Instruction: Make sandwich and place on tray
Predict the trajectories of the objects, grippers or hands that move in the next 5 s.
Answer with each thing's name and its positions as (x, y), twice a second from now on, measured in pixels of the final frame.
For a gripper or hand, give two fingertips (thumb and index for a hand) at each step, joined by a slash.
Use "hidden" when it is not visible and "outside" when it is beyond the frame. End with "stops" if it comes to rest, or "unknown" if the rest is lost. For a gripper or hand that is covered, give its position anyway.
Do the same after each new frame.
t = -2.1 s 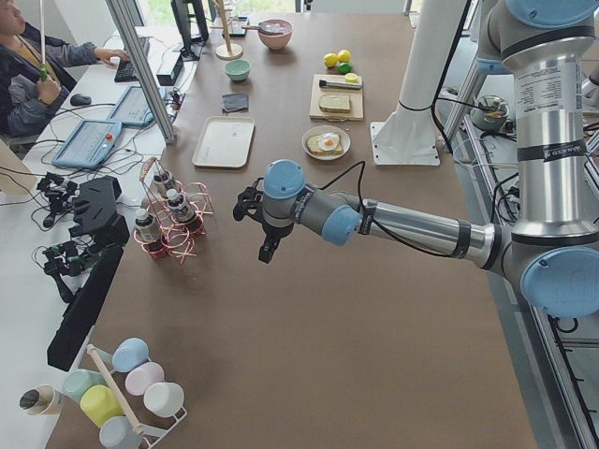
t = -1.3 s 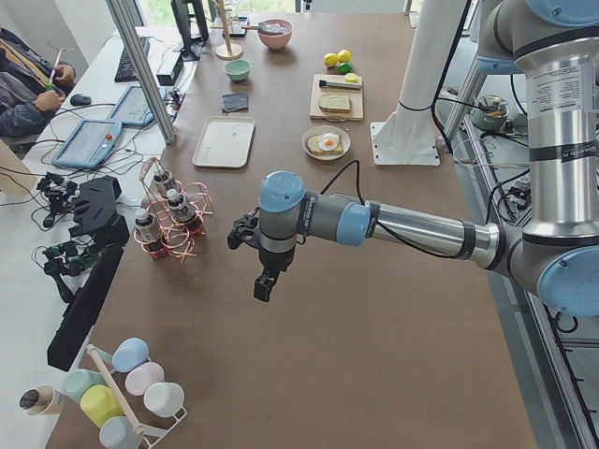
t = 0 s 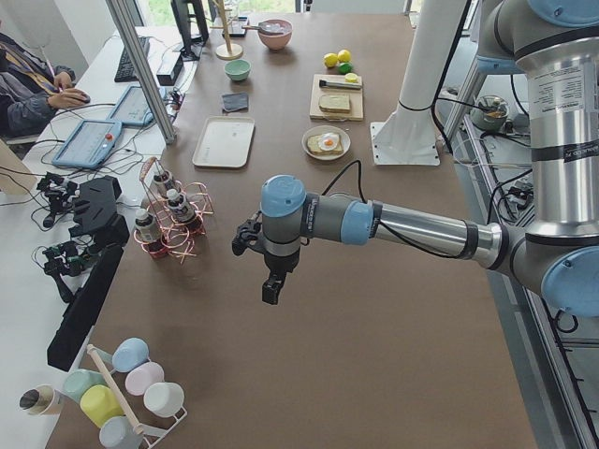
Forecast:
plain bread slice: (334, 103) (334, 103) (334, 103) (334, 103) (334, 103) (334, 103) (334, 103) (333, 107) (329, 117) (326, 126) (324, 133)
hand on the left: (78, 95)/(88, 99) (78, 95)/(88, 99) (78, 95)/(88, 98) (77, 89)/(88, 92) (78, 70)/(89, 73) (94, 63)/(105, 64) (110, 55)/(121, 55) (114, 57)/(125, 56) (100, 71)/(111, 73) (87, 86)/(98, 89) (78, 94)/(90, 99)
robot's left gripper: (274, 302)/(288, 273) (281, 309)/(294, 280) (283, 311)/(296, 282) (282, 310)/(294, 280) (283, 306)/(295, 276) (285, 305)/(297, 275) (286, 306)/(298, 276) (287, 307)/(299, 277) (286, 306)/(298, 276) (284, 304)/(296, 274) (284, 301)/(295, 271)
robot's right gripper: (309, 14)/(307, 7) (310, 19)/(307, 14) (313, 39)/(312, 35) (321, 73)/(322, 68) (327, 91)/(328, 86) (332, 99)/(332, 95) (333, 102)/(333, 98) (333, 101)/(334, 100) (329, 95)/(329, 94) (324, 101)/(324, 101) (319, 114)/(322, 113)

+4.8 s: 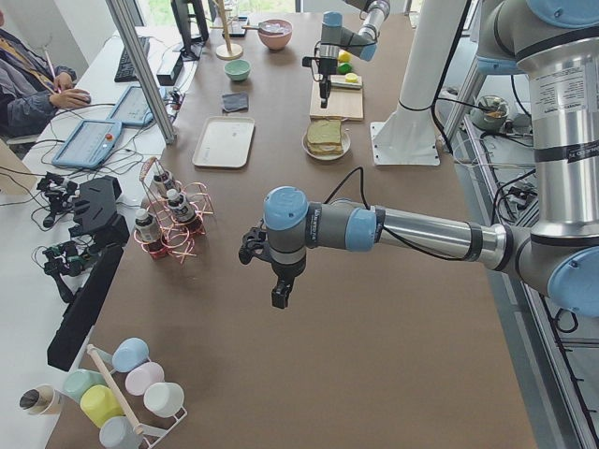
plain bread slice: (324, 132) (325, 133) (326, 134) hidden hidden hidden hidden hidden (295, 134) (255, 131) (229, 131)
round white plate: (326, 143) (326, 143) (326, 143) (326, 143) (326, 143) (326, 143) (326, 143) (318, 141) (298, 139) (257, 137) (231, 137)
bread slice with fried egg: (325, 144) (325, 144) hidden hidden (325, 144) (325, 144) (325, 144) (317, 142) (297, 140) (256, 139) (230, 139)
hand on the left: (79, 94)/(90, 98) (78, 94)/(89, 99) (63, 91)/(72, 97) (56, 92)/(63, 98) (57, 96)/(63, 101) outside outside outside outside outside (51, 90)/(59, 94)
robot's left gripper: (284, 304)/(296, 274) (279, 282)/(288, 252) (282, 210)/(284, 186) (307, 170)/(307, 151) (319, 163)/(320, 149) (326, 164)/(326, 153) (328, 164)/(328, 156) (327, 158)/(327, 158) (302, 154)/(302, 154) (258, 150)/(258, 150) (236, 148)/(236, 148)
robot's right gripper: (323, 112)/(323, 112) (313, 108)/(317, 107) (297, 87)/(302, 85) (293, 62)/(295, 59) (300, 46)/(300, 42) (302, 40)/(303, 36) stops

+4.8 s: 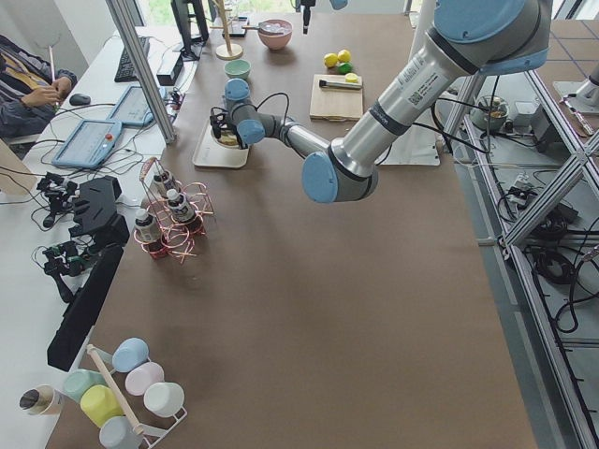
hand on the left: (51, 90)/(59, 94) outside outside outside outside outside outside (55, 103)/(61, 106) stops
robot's left gripper: (242, 149)/(242, 149) (231, 150)/(231, 149) (234, 159)/(230, 143) (240, 173)/(241, 154) (241, 198)/(250, 179) (250, 249)/(265, 225) (262, 292)/(281, 265) (262, 307)/(282, 279) stops
robot's right gripper: (306, 37)/(306, 34) (306, 38)/(305, 34) (306, 37)/(306, 33) (306, 36)/(306, 32) (306, 30)/(306, 25) (309, 17)/(308, 9) (311, 10)/(309, 1) stops

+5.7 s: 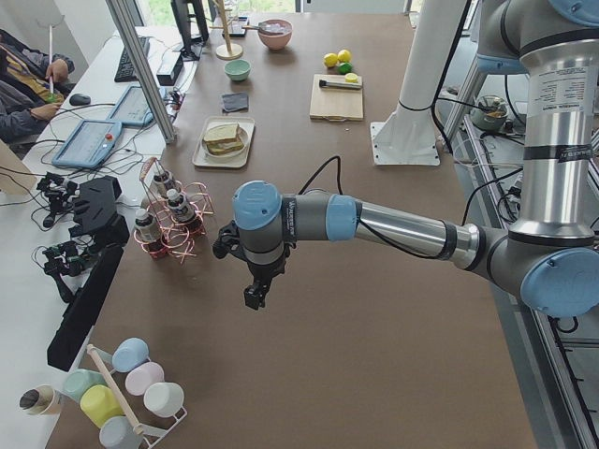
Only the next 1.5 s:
hand on the left: (52, 104)/(59, 106) (55, 93)/(61, 97) (57, 83)/(63, 88) (58, 76)/(65, 81)
hand on the right: (49, 70)/(50, 78) (73, 65)/(77, 66) (97, 60)/(104, 55) (114, 57)/(123, 47)

